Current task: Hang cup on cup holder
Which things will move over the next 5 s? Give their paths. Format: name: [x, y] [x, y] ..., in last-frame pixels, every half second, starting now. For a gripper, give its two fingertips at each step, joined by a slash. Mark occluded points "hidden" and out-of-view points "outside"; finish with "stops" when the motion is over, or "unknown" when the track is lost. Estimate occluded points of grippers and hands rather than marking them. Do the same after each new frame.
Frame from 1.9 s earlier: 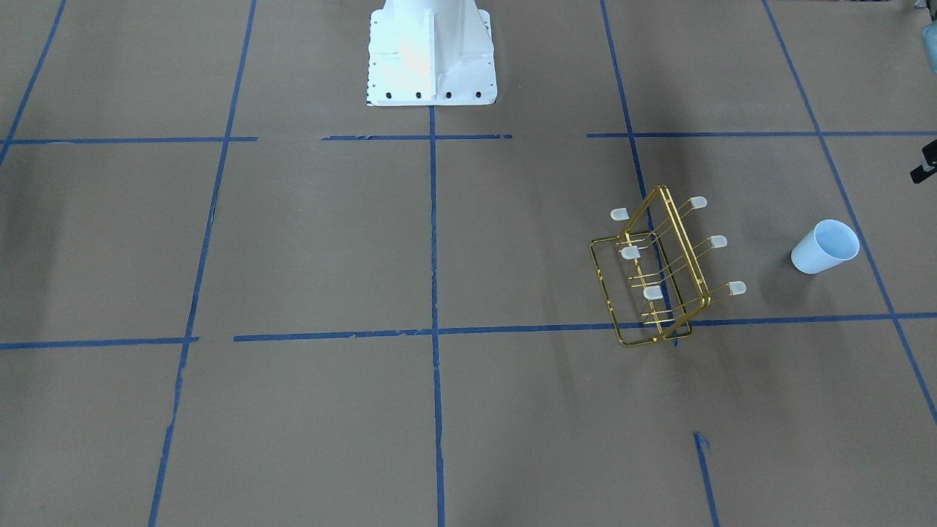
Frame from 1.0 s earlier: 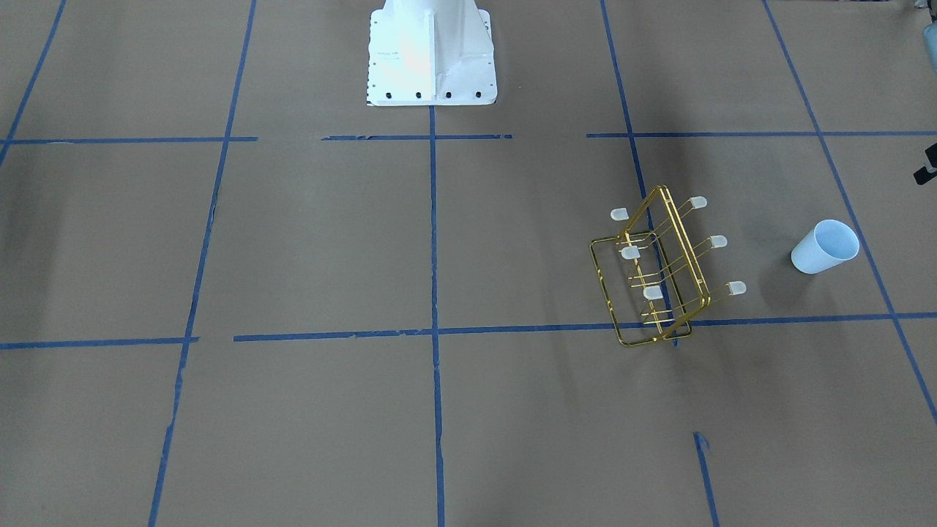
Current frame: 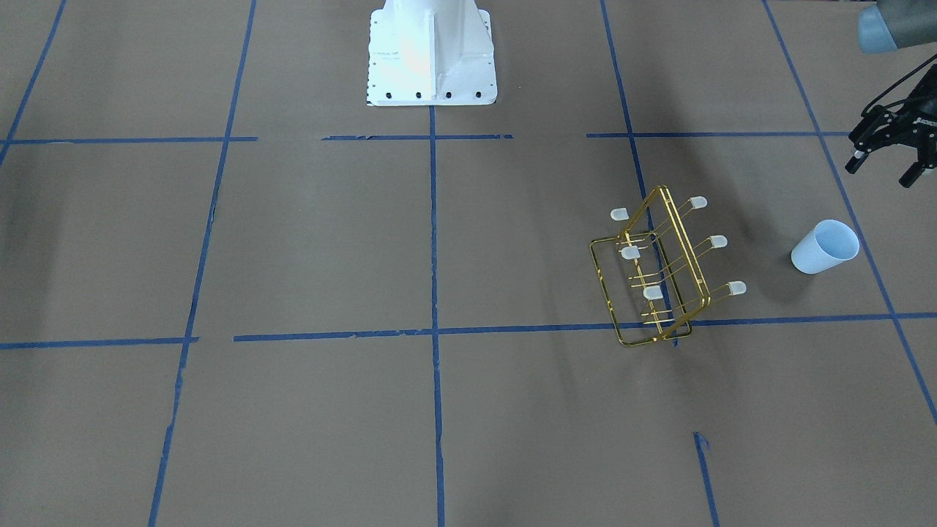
robot's left gripper: [901, 185]/[850, 172] [877, 163]/[832, 153] [871, 165]/[829, 162] [866, 176]/[821, 174] [868, 186]/[821, 187] [865, 193]/[817, 194] [860, 200]/[809, 203] [846, 216]/[800, 219] [844, 231]/[798, 236] [847, 240]/[800, 246] [845, 248]/[799, 255]

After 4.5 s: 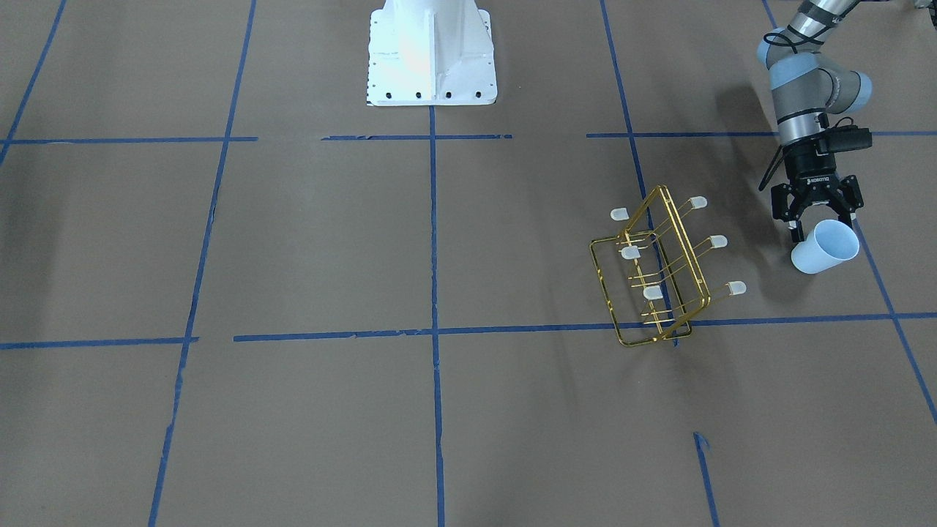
light blue cup: [824, 247] [824, 248] [824, 249] [822, 249] [819, 250] [816, 249] [821, 240] [826, 230] [823, 216] [807, 199] [793, 194]
robot's left gripper: [847, 240]/[800, 246] [845, 248]/[799, 255] [844, 254]/[801, 261] [845, 263]/[810, 268] [847, 270]/[808, 275] [839, 262]/[792, 266] [859, 241]/[808, 252] [872, 233]/[823, 248] [850, 225]/[807, 242] [832, 199]/[800, 219] [808, 190]/[792, 209]

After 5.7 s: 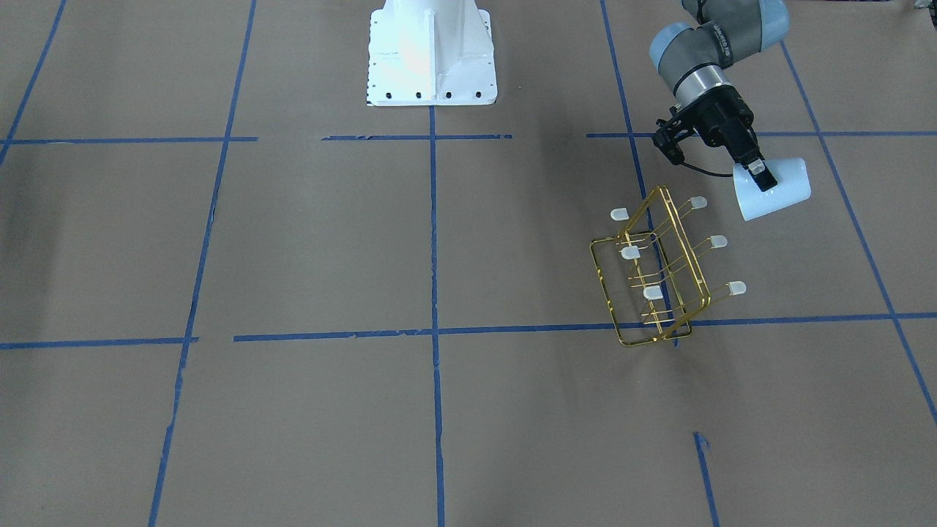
light blue cup: [772, 187] [759, 190] [746, 192] [737, 193] [728, 194] [726, 192] [729, 189] [723, 188] [713, 193] [701, 202] [689, 211]
robot's left gripper: [771, 189]/[778, 202] [752, 191]/[772, 198] [736, 198]/[761, 202] [725, 204]/[753, 205] [716, 203]/[744, 204] [713, 201]/[742, 202] [718, 195]/[747, 197] [711, 195]/[741, 195] [701, 198]/[732, 198] [693, 203]/[723, 203] [683, 199]/[725, 198]

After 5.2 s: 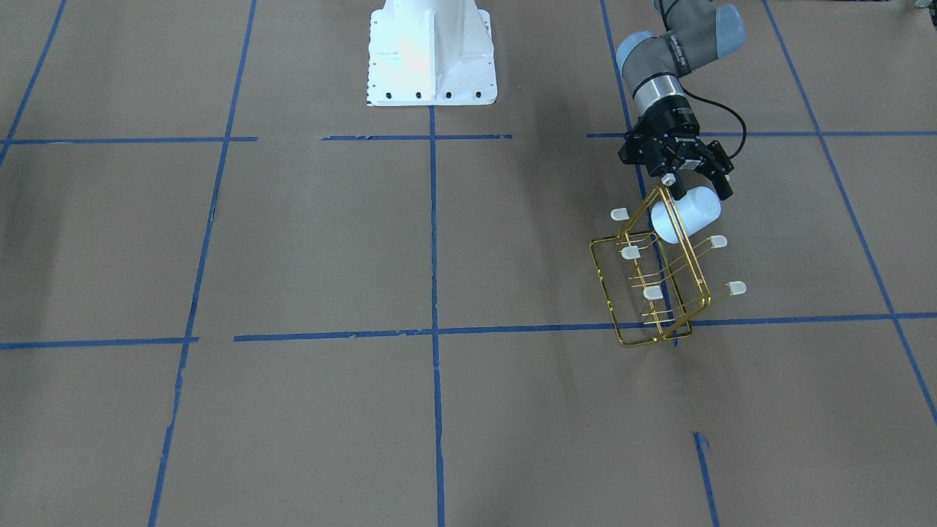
robot's left gripper: [682, 197]/[725, 197] [688, 188]/[730, 189] [748, 156]/[785, 162] [829, 141]/[825, 167] [880, 147]/[827, 182] [860, 174]/[795, 196] [845, 194]/[780, 196] [855, 205]/[799, 191] [871, 196]/[822, 180] [936, 190]/[883, 177] outside/[924, 183]

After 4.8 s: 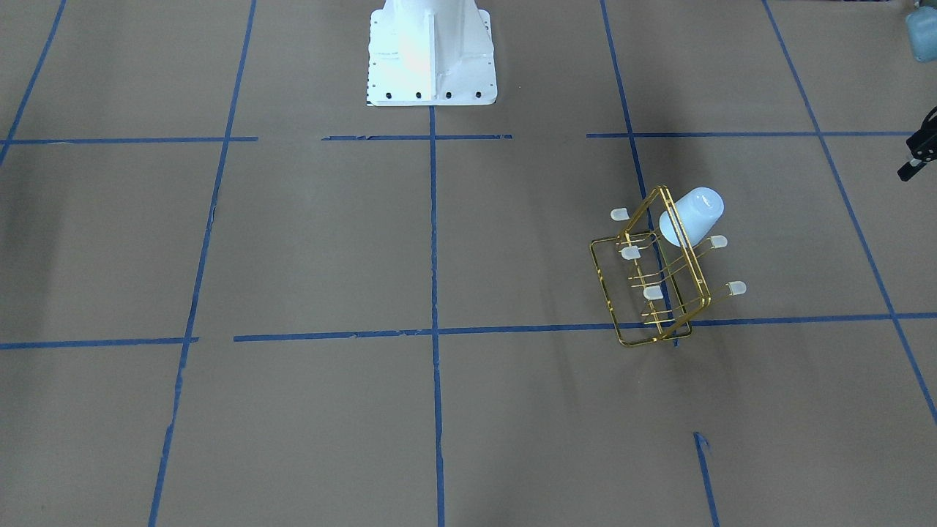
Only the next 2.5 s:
robot's left gripper: outside/[912, 179] outside/[930, 184] outside outside outside outside

